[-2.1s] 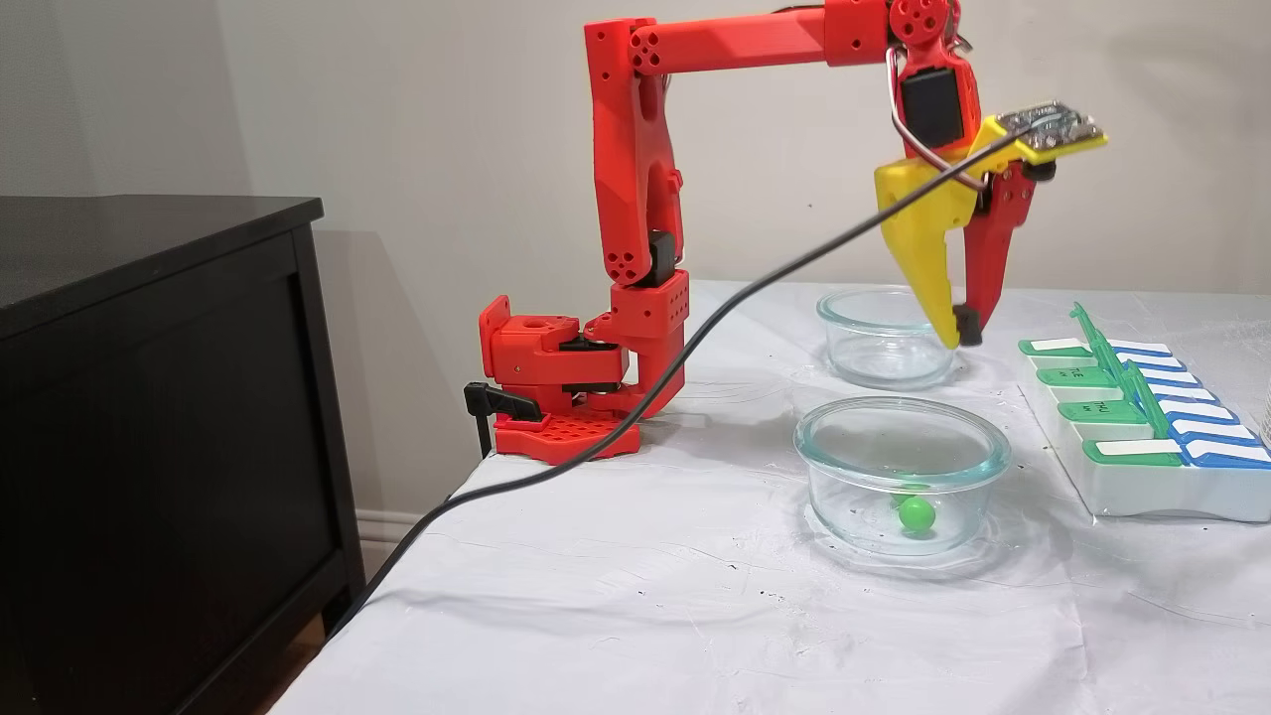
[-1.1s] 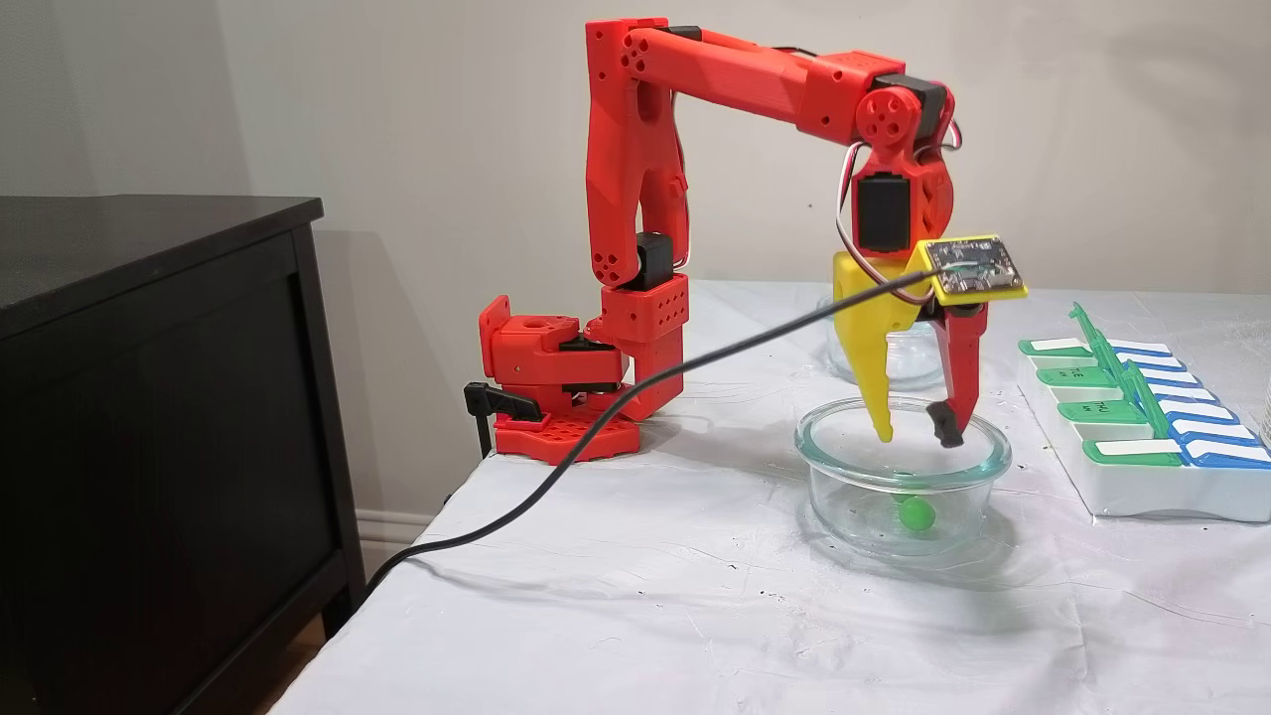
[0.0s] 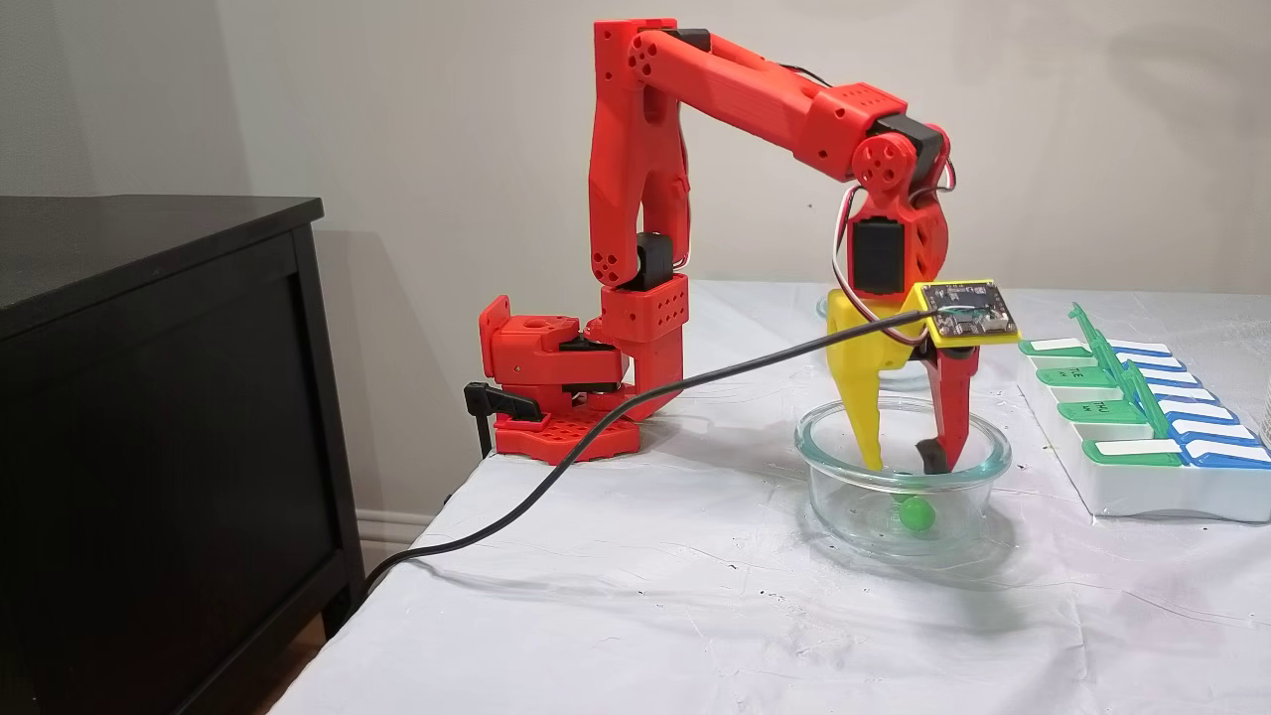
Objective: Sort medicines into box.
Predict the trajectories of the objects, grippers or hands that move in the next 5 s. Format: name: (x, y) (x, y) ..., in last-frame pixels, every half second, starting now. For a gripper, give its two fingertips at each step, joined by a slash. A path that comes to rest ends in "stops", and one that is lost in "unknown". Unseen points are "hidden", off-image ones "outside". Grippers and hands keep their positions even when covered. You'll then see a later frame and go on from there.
green ball: (910, 495) (910, 495) (910, 495) (909, 495) (904, 494) (906, 479) (951, 414) (1041, 322) (1062, 330) (1110, 334) (1100, 336)
yellow and red gripper: (876, 477)/(935, 483) (870, 491)/(928, 497) (871, 497)/(926, 504) (875, 499)/(927, 505) (879, 500)/(921, 503) (883, 489)/(919, 488) (932, 431)/(969, 427) (1027, 342)/(1061, 326) (1053, 350)/(1082, 334) (1104, 357)/(1130, 336) (1094, 357)/(1120, 338)

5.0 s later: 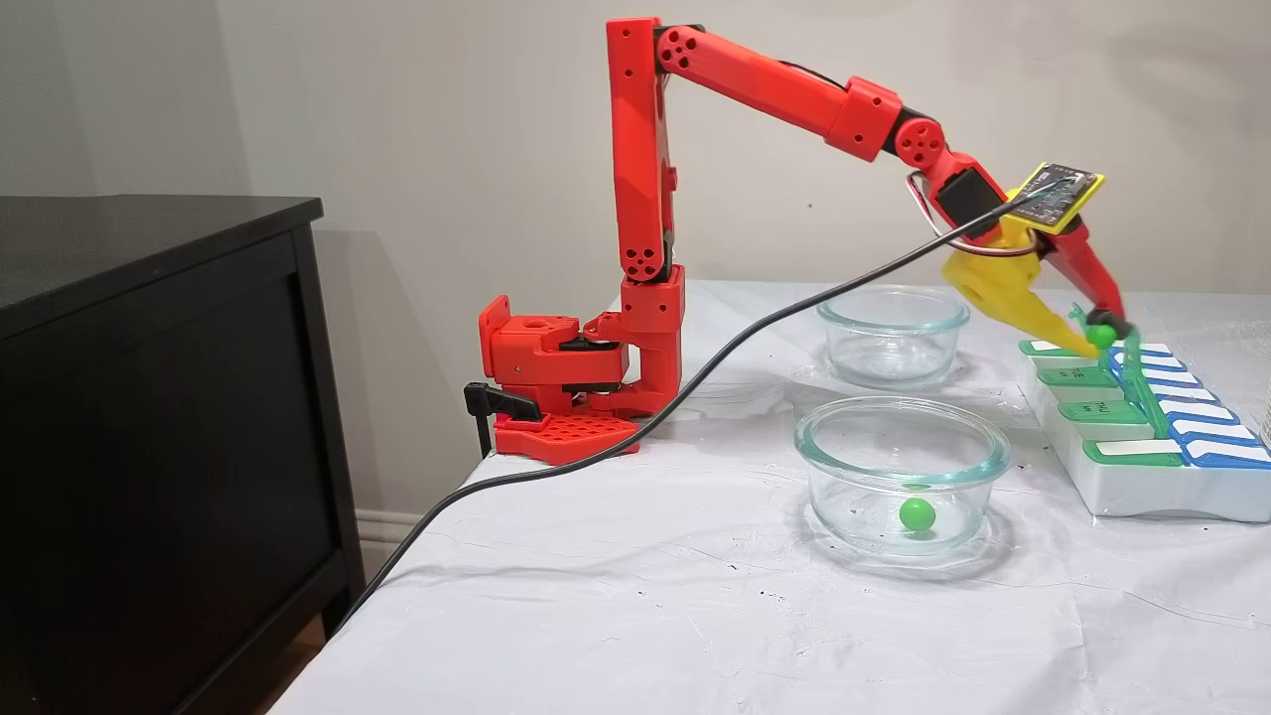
green ball: (1100, 336) (1079, 353) (1075, 365) (1078, 397) hidden hidden hidden hidden hidden hidden hidden
yellow and red gripper: (1094, 357)/(1120, 338) (1070, 373)/(1099, 355) (1065, 381)/(1095, 362) (1053, 396)/(1086, 375) (1014, 391)/(1034, 382) (961, 396)/(976, 392) (908, 433)/(951, 427) (885, 470)/(945, 464) (882, 488)/(944, 479) (871, 513)/(933, 502) (877, 529)/(940, 516)

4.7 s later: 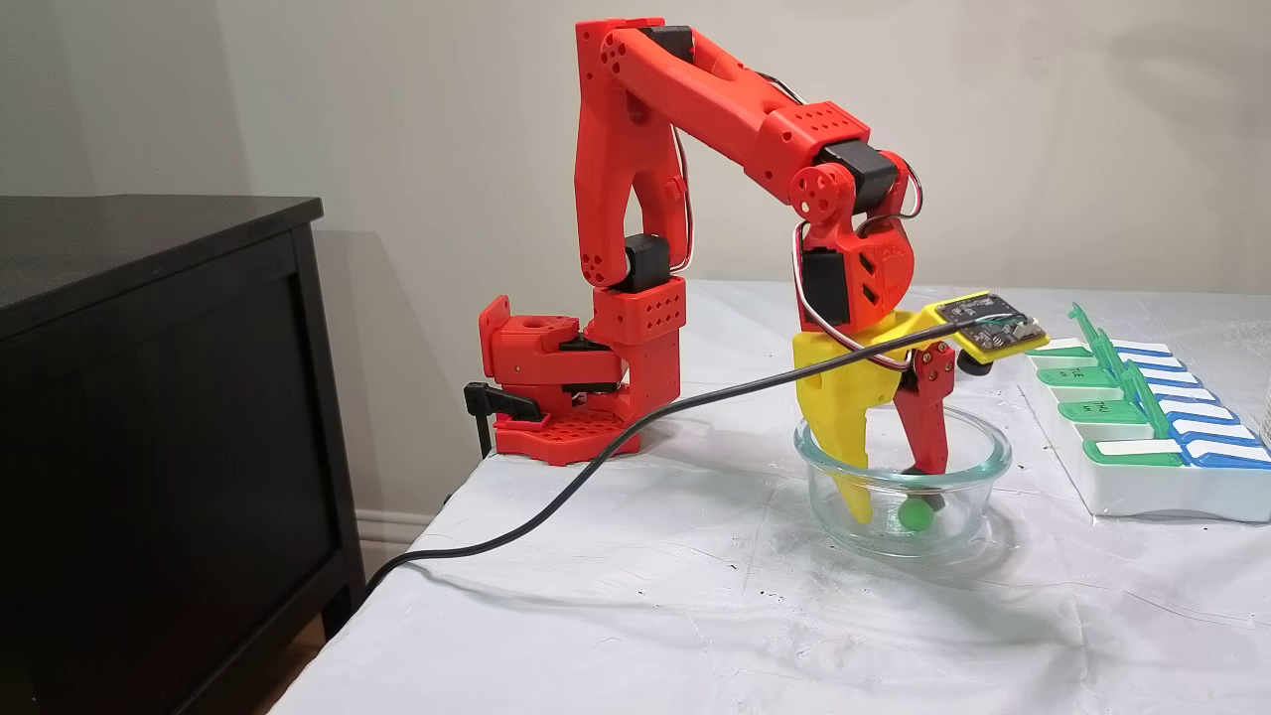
green ball: (916, 514) (916, 514) (913, 516) (913, 519) (922, 501) (934, 453) (945, 405) (1060, 373) (1115, 391) (1128, 401) hidden
yellow and red gripper: (866, 524)/(927, 512) (884, 533)/(949, 519) (888, 536)/(943, 525) (891, 537)/(935, 529) (901, 519)/(942, 511) (913, 472)/(954, 463) (925, 425)/(965, 415) (1045, 394)/(1080, 379) (1101, 412)/(1136, 396) (1111, 423)/(1154, 404) (1103, 402)/(1141, 383)

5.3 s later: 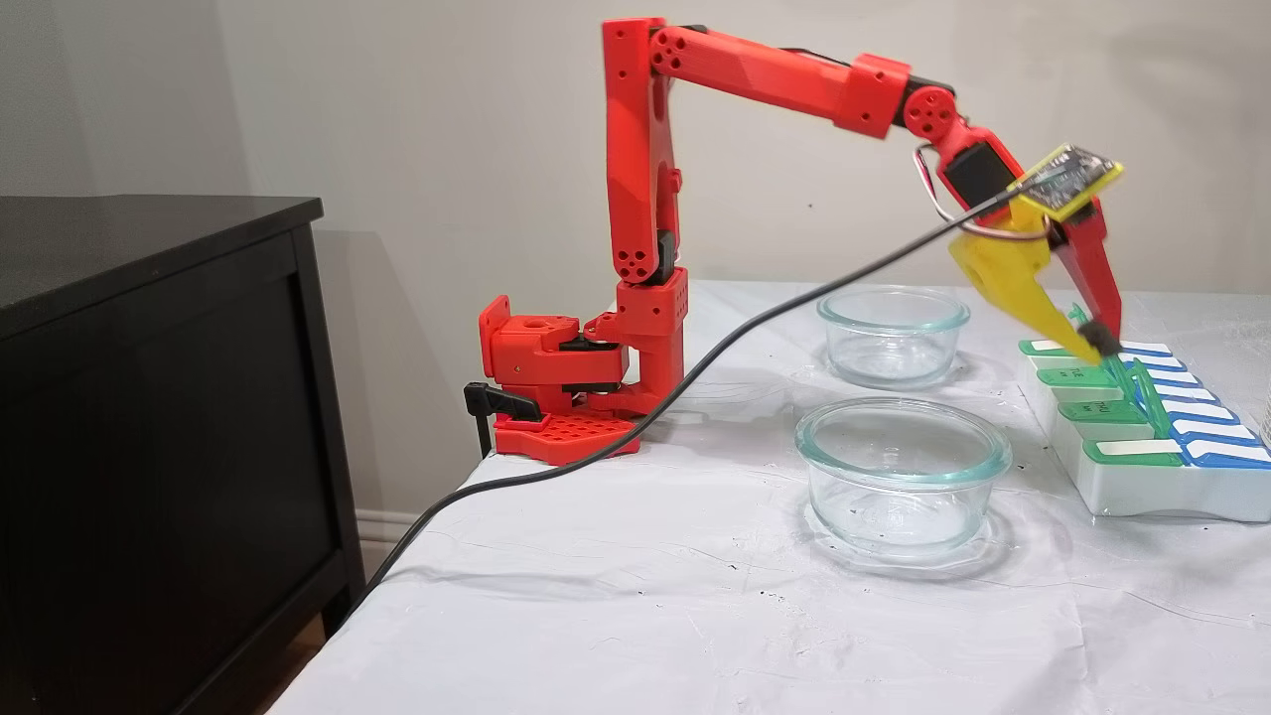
green pill box lid: (1084, 326) (1084, 326) (1082, 329) (1068, 343) (1061, 357) stops
green pill box lid: (1110, 360) (1110, 360) (1110, 360) (1110, 360) (1110, 360) (1110, 360) (1110, 360) (1110, 360) (1105, 365) (1097, 374) (1088, 383)
yellow and red gripper: (1098, 363)/(1112, 353) (1099, 271)/(1111, 263) (1097, 292)/(1109, 283) (1067, 331)/(1079, 324) (1054, 353)/(1066, 348) (1061, 352)/(1075, 346) (1064, 343)/(1077, 337) (1067, 333)/(1079, 327) (1066, 342)/(1079, 337) (1062, 363)/(1075, 358) (1058, 383)/(1072, 379)

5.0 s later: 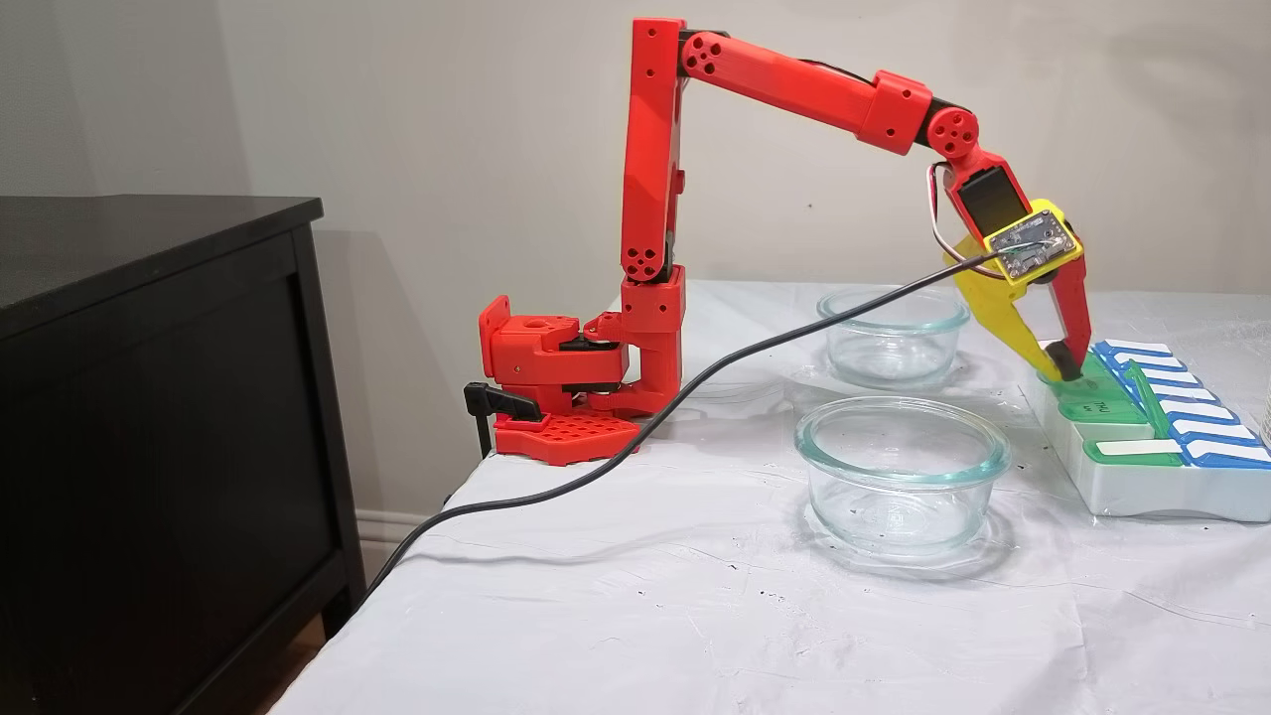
green pill box lid: (1146, 399) (1146, 399) (1146, 399) (1146, 399) (1140, 404) (1124, 418) (1117, 424) stops
yellow and red gripper: (1058, 383)/(1072, 379) (1056, 390)/(1068, 385) (1097, 354)/(1109, 347) (1153, 345)/(1165, 337) (1170, 386)/(1182, 379) (1150, 408)/(1162, 402) (1143, 422)/(1156, 415) (1130, 424)/(1143, 417) (1116, 423)/(1130, 417) (1108, 423)/(1122, 418) (1101, 423)/(1115, 419)

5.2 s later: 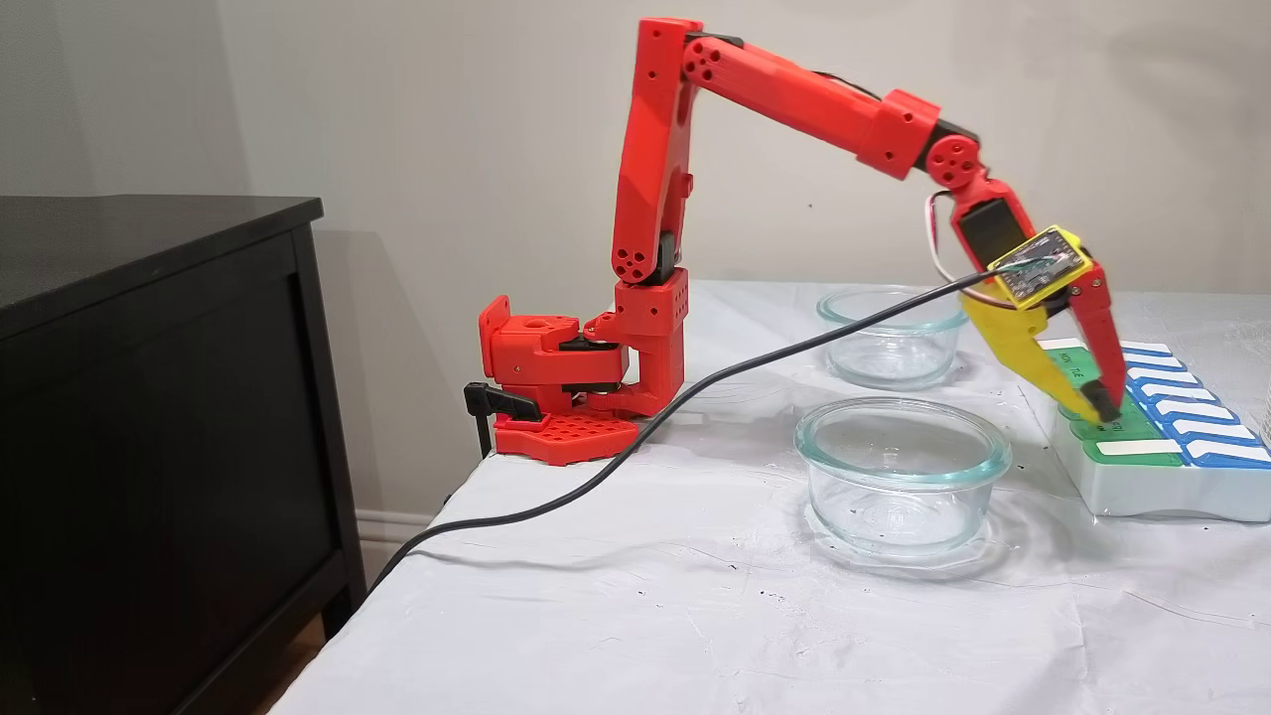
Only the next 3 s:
yellow and red gripper: (1098, 423)/(1112, 419) (958, 371)/(970, 365) (823, 378)/(835, 372) (771, 419)/(785, 415) stops

